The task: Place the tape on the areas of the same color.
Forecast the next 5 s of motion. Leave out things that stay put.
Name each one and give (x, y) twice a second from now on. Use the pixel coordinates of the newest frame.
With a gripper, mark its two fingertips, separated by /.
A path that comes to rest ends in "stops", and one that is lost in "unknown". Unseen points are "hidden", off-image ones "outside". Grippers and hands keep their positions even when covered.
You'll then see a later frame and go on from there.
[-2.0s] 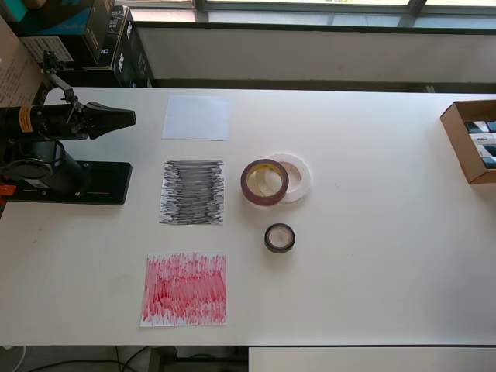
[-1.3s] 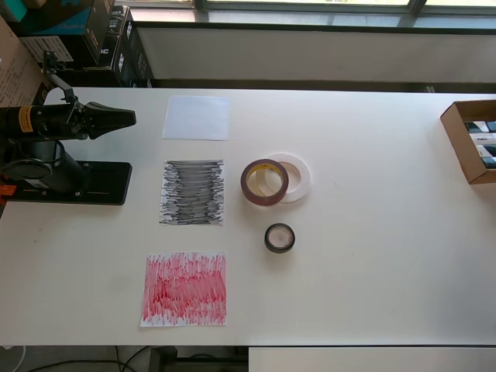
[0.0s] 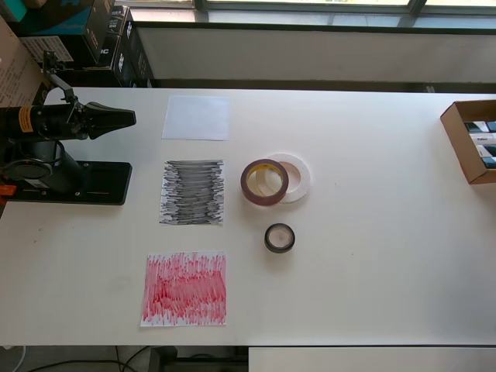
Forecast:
robot's right gripper: (134, 117)/(134, 118) (134, 117)/(134, 118) (131, 104)/(131, 104) (150, 20)/(150, 20) (247, 8)/(248, 9) (261, 81)/(261, 83) (227, 154)/(227, 156) (234, 185)/(234, 187) (248, 189)/(248, 198) (252, 194)/(253, 204) (251, 191)/(252, 201)

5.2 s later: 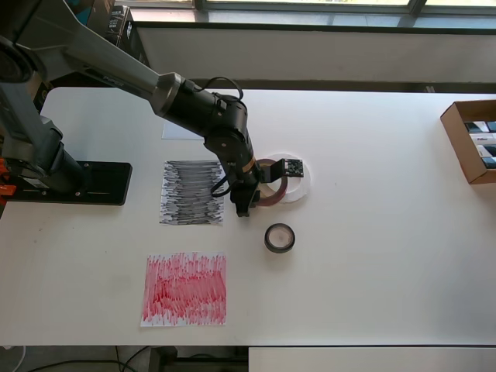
red tape roll: (264, 182) (264, 182) (264, 182) (267, 183) (270, 183) (273, 184) (273, 184) (273, 184) (272, 184) (272, 171) (233, 182)
robot's right gripper: (251, 190)/(252, 200) (251, 186)/(252, 196) (250, 193)/(250, 204) (250, 199)/(249, 209) (270, 190)/(270, 201) (262, 190)/(261, 201) (268, 190)/(264, 200) (264, 194)/(258, 204) (264, 197)/(261, 203) (265, 193)/(263, 197) (239, 186)/(238, 191)

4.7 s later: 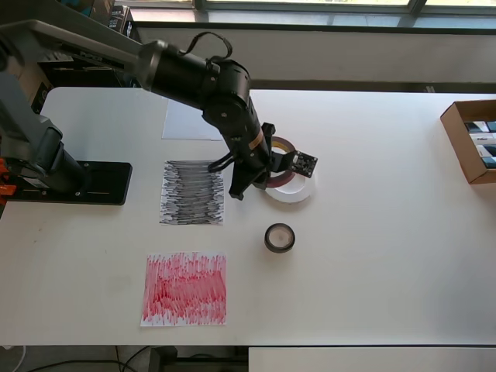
red tape roll: (272, 162) (208, 195) (160, 234) (166, 277) (178, 289) (184, 283) (187, 283) (188, 289) (187, 286) (185, 283) (183, 288)
robot's right gripper: (265, 179)/(263, 184) (206, 203)/(204, 208) (142, 248)/(138, 254) (155, 303)/(151, 308) (171, 310)/(168, 316) (176, 304)/(174, 310) (179, 305)/(177, 310) (182, 310)/(179, 316) (184, 307)/(182, 313) (181, 302)/(179, 308) (179, 301)/(174, 314)

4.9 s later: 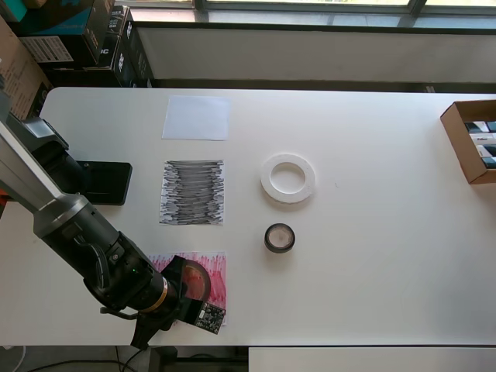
robot's right gripper: (179, 303)/(175, 313) (184, 300)/(179, 315) (201, 282)/(196, 299) (236, 238)/(233, 254) (251, 183)/(248, 196) (282, 172)/(278, 184) (290, 183)/(287, 195) (291, 184)/(289, 196) (295, 192)/(296, 203) (294, 192)/(295, 204) (283, 186)/(284, 199)

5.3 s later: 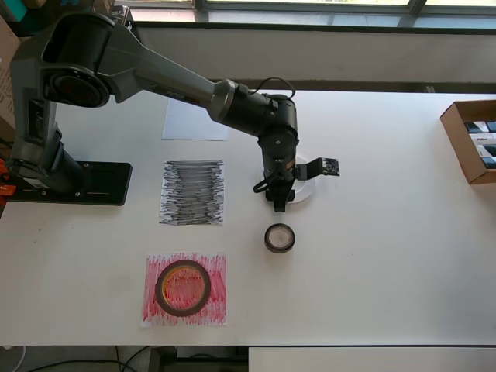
white tape roll: (288, 178) (288, 178) (286, 178) (283, 182) (294, 169) (289, 131) (249, 113) (210, 95) (201, 98) (199, 106) (198, 114)
robot's right gripper: (281, 185)/(283, 197) (282, 190)/(283, 203) (279, 192)/(280, 203) (280, 194)/(280, 200) (302, 199)/(302, 206) (302, 108)/(306, 114) (244, 78)/(248, 82) (214, 95)/(218, 98) (211, 113)/(214, 117) (203, 124)/(206, 128) (205, 122)/(209, 126)

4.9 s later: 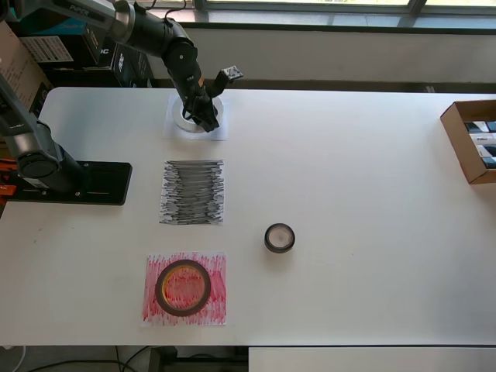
robot's right gripper: (206, 122)/(209, 126) (205, 121)/(209, 127) (206, 119)/(212, 126) (255, 121)/(260, 131) (270, 224)/(268, 238) (267, 291)/(262, 307) (280, 245)/(275, 259) (281, 240)/(276, 254) (281, 234)/(277, 247) (278, 234)/(274, 247) (277, 241)/(272, 254)

